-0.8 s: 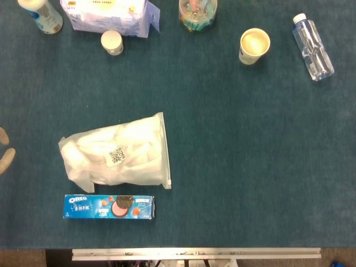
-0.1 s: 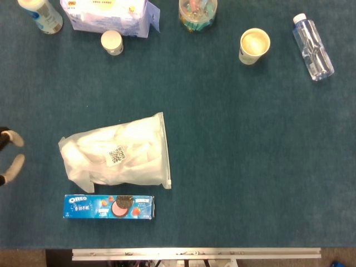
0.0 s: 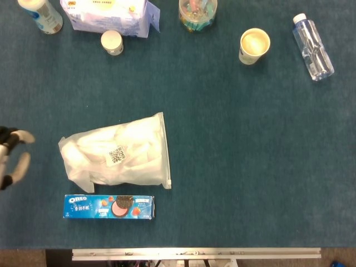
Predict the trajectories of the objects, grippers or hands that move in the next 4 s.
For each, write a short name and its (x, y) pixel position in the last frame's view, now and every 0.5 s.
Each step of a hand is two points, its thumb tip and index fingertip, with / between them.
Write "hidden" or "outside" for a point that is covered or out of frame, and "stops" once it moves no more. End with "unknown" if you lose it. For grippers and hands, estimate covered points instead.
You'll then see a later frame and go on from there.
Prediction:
robot hand: (27, 154)/(32, 140) (89, 159)/(94, 136) (106, 171)/(105, 133) (113, 178)/(110, 136) (114, 189)/(113, 147) (114, 194)/(114, 151) (112, 192)/(113, 146) (91, 173)/(94, 137) (61, 151)/(67, 130)

